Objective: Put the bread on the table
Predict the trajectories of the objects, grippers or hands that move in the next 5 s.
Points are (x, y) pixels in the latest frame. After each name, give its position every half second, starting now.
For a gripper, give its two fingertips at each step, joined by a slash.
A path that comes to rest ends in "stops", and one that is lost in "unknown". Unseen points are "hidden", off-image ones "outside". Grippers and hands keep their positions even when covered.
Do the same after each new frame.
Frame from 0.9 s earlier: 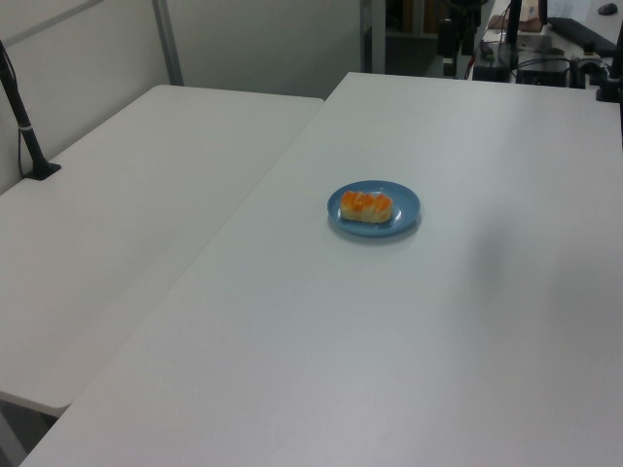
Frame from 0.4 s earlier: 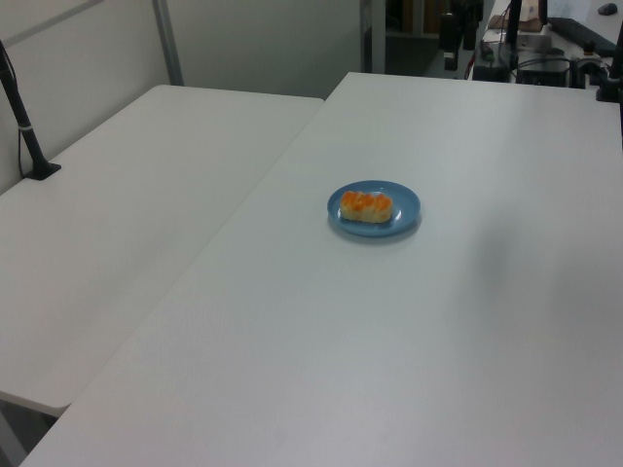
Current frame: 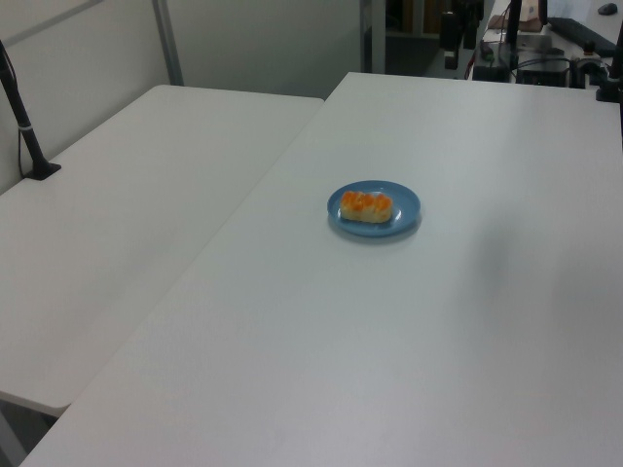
bread: (366, 207) (366, 207) (366, 207) (366, 207) (366, 207) (366, 207) (366, 207) (366, 207) (366, 206) (368, 196) (377, 169)
gripper: (468, 50)/(452, 69) (468, 50)/(451, 69) (461, 52)/(444, 70) (443, 62)/(426, 79) (414, 95)/(398, 113) (393, 142)/(378, 161) (381, 183)/(368, 206) (376, 192)/(362, 214) (371, 200)/(361, 215) (366, 198)/(362, 204) (381, 163)/(377, 169)

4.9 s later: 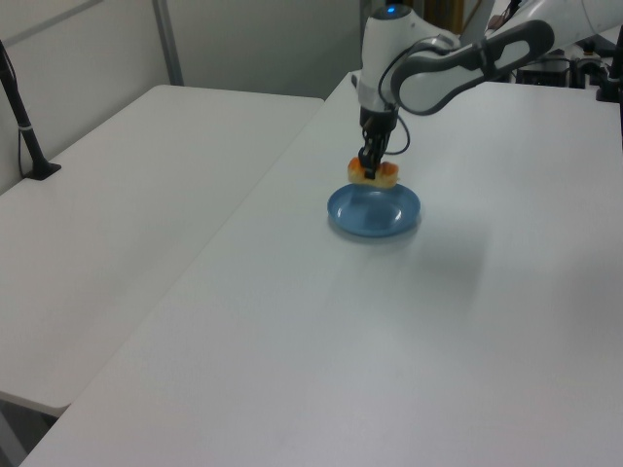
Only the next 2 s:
bread: (373, 172) (391, 157) (405, 148) (404, 156) (404, 156)
gripper: (375, 172)/(371, 177) (404, 145)/(401, 151) (408, 142)/(401, 159) (400, 126)/(388, 148) (412, 97)/(395, 120)

